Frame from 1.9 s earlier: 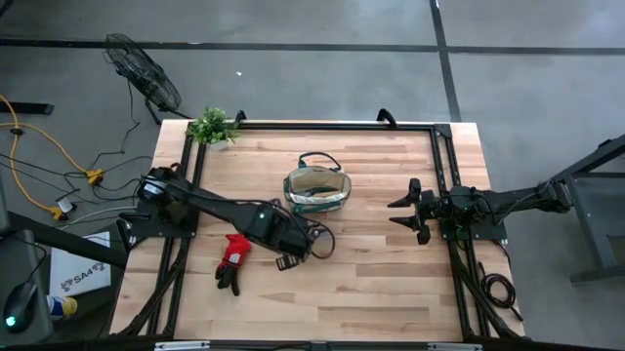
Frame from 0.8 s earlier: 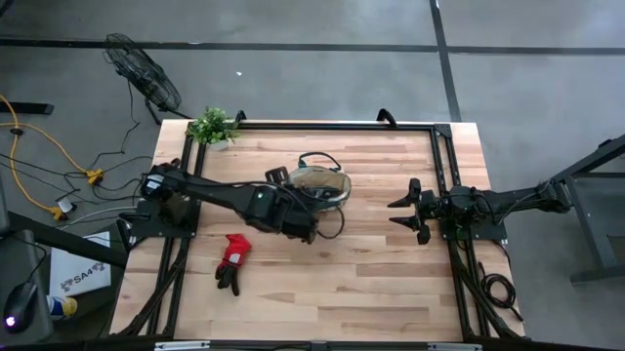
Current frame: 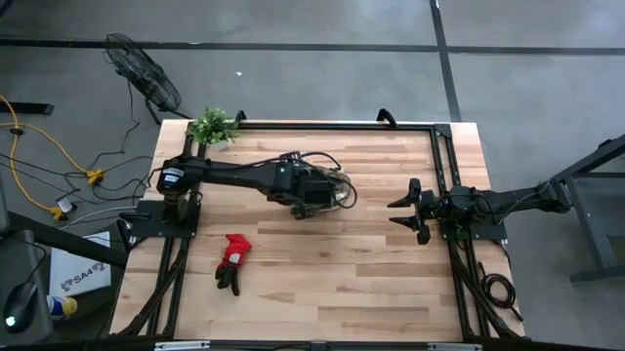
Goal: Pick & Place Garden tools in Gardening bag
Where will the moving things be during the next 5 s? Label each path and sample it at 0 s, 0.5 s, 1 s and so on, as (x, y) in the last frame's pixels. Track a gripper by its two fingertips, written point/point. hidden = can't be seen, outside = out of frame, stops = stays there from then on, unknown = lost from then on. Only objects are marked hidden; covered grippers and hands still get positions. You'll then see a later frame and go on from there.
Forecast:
robot's left gripper: (303, 178)/(304, 181) (307, 176)/(308, 180) (307, 183)/(308, 186) (306, 184)/(306, 188) (305, 186)/(305, 189) (305, 184)/(305, 190) (305, 181)/(305, 190) (307, 177)/(308, 187) (302, 186)/(303, 196) (296, 210)/(299, 220) (252, 222)/(259, 230)

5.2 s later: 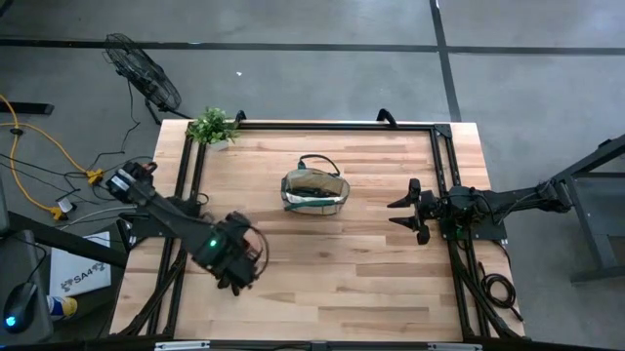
red and black glove: (232, 262) (232, 262) (233, 262) (236, 263) (238, 263) (246, 263) (262, 248) (283, 222) (304, 197) (315, 185) (318, 185)
robot's left gripper: (234, 231)/(242, 238) (225, 234)/(234, 241) (223, 241)/(237, 250) (228, 251)/(242, 259) (236, 259)/(244, 265) (244, 262)/(245, 263) (261, 248)/(262, 250) (283, 212)/(284, 214) (303, 178)/(303, 180) (315, 174)/(314, 176) (315, 178)/(315, 180)

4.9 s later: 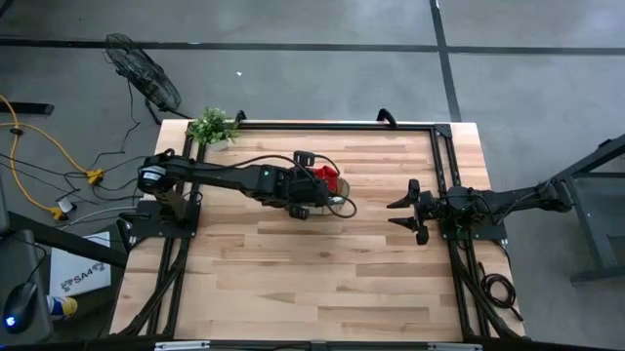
robot's left gripper: (315, 177)/(315, 178) (313, 184)/(313, 186) (312, 190)/(312, 192) (313, 184)/(311, 191) (313, 175)/(310, 189) (315, 171)/(313, 186) (312, 181)/(311, 183) (318, 200)/(318, 200) (291, 202)/(291, 202) (260, 210)/(260, 210) (246, 212)/(246, 212)

